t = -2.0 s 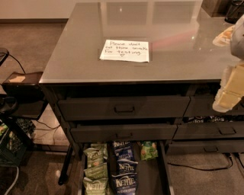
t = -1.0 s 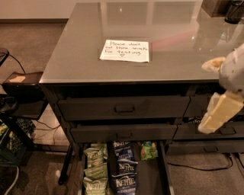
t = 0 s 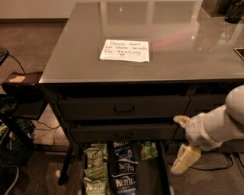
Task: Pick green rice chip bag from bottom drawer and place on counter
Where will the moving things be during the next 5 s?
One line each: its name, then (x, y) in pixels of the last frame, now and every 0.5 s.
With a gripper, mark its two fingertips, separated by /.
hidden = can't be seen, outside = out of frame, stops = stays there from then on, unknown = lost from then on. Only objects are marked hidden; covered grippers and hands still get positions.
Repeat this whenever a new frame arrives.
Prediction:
robot gripper: (174, 119)/(173, 172) (172, 121)/(172, 173) (170, 126)/(170, 174) (166, 132)/(167, 175) (165, 139)/(165, 178) (164, 141)/(164, 179) (165, 143)/(166, 181) (161, 149)/(159, 184) (159, 151)/(157, 185) (157, 150)/(151, 184) (156, 149)/(149, 182)

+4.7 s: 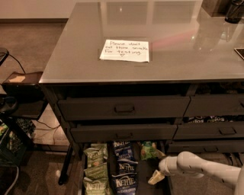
robot gripper: (155, 150)/(149, 183) (157, 149)/(149, 181) (157, 149)/(148, 181) (157, 149)/(146, 178) (157, 148)/(145, 177) (156, 149)/(145, 174) (154, 149)/(145, 170) (153, 147)/(144, 167) (153, 146)/(144, 166) (153, 145)/(143, 165) (154, 144)/(143, 163)

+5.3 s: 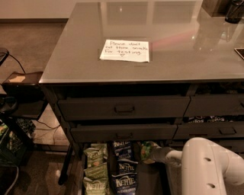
robot gripper: (154, 144)/(143, 161) (155, 142)/(145, 161) (156, 142)/(146, 160) (155, 142)/(145, 161) (154, 142)/(145, 160) (152, 143)/(144, 159) (151, 143)/(144, 157) (151, 145)/(145, 157) (151, 147)/(146, 157) (155, 148)/(149, 158) (157, 149)/(152, 160)

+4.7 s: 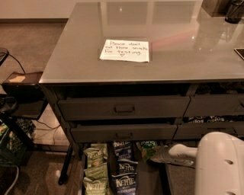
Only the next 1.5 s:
green rice chip bag: (148, 149) (151, 150) (153, 153) (155, 157)
robot gripper: (156, 148)/(150, 159) (157, 150)/(152, 161) (160, 154)/(155, 165) (163, 160)/(158, 171)

